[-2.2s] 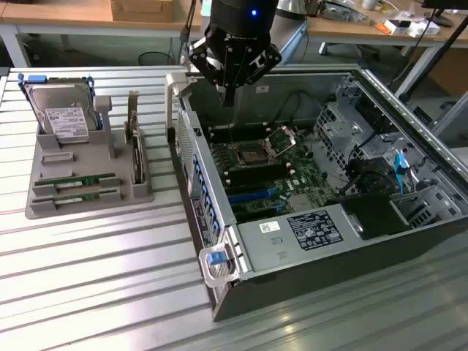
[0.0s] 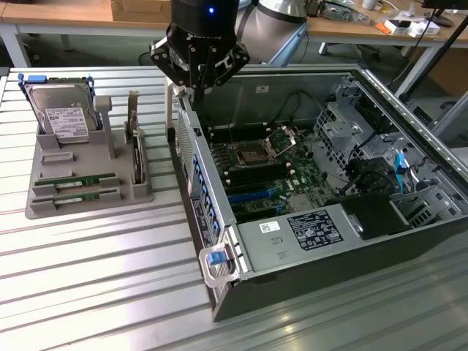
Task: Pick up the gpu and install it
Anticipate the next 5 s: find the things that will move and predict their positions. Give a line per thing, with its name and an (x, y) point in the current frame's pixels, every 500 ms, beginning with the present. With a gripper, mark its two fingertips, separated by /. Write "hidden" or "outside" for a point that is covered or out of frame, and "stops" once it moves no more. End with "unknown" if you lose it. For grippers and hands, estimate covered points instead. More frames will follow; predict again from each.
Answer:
gripper: (196, 105)/(196, 105) (189, 106)/(189, 106) (183, 106)/(182, 106) (179, 106)/(179, 106) (174, 107)/(174, 107) (168, 107)/(168, 107) (163, 107)/(163, 107) (157, 108)/(157, 108) (152, 108)/(152, 108) (145, 108)/(144, 108) (138, 109)/(137, 109)

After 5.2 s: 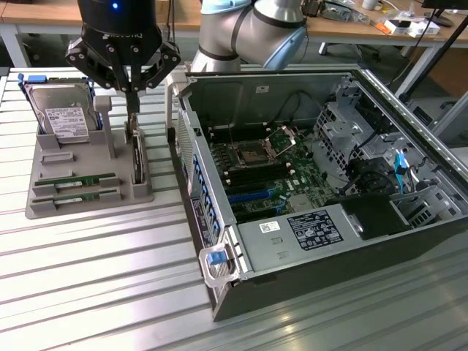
gripper: (134, 109)/(134, 109) (128, 109)/(128, 109) (121, 110)/(121, 110) (115, 110)/(115, 110) (111, 110)/(111, 110) (106, 111)/(106, 111) (102, 111)/(102, 111) (96, 111)/(96, 111) (92, 112)/(92, 112) (87, 112)/(87, 112) (82, 112)/(82, 112)

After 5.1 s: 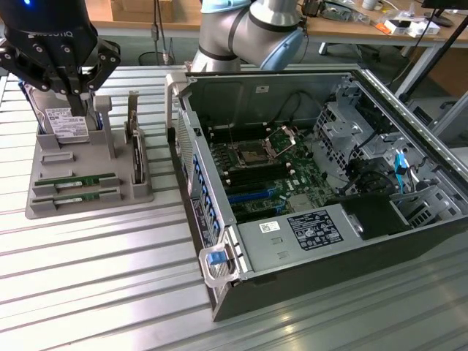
gripper: (81, 112)/(81, 112) (75, 113)/(75, 113) (70, 113)/(70, 113) (66, 113)/(66, 113) (59, 114)/(59, 114) (53, 114)/(53, 114) (49, 114)/(49, 114) (44, 115)/(44, 115) (38, 115)/(38, 115) (32, 115)/(32, 115) (26, 116)/(25, 116)

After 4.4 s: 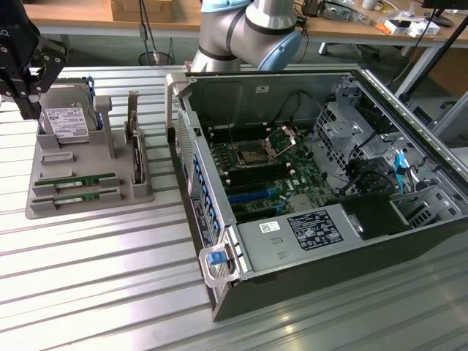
gripper: (33, 115)/(33, 115) (27, 115)/(27, 115) (20, 116)/(20, 116) (16, 116)/(16, 116) (11, 116)/(11, 117) (4, 117)/(4, 117) outside outside outside outside outside

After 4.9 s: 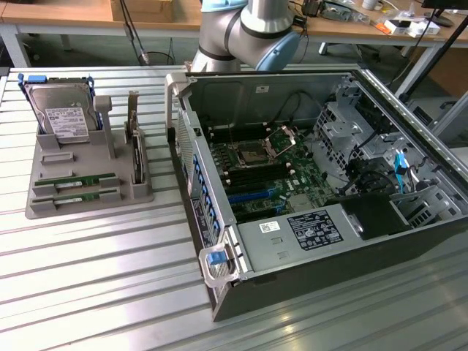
gripper: outside outside outside outside outside outside outside outside outside (28, 118)/(28, 118) (33, 118)/(33, 118)

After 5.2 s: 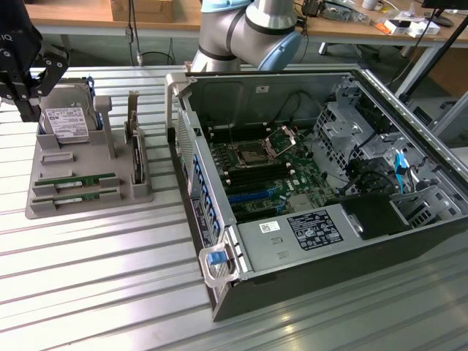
gripper: (33, 118)/(33, 118) (44, 117)/(44, 117) (57, 117)/(57, 117) stops

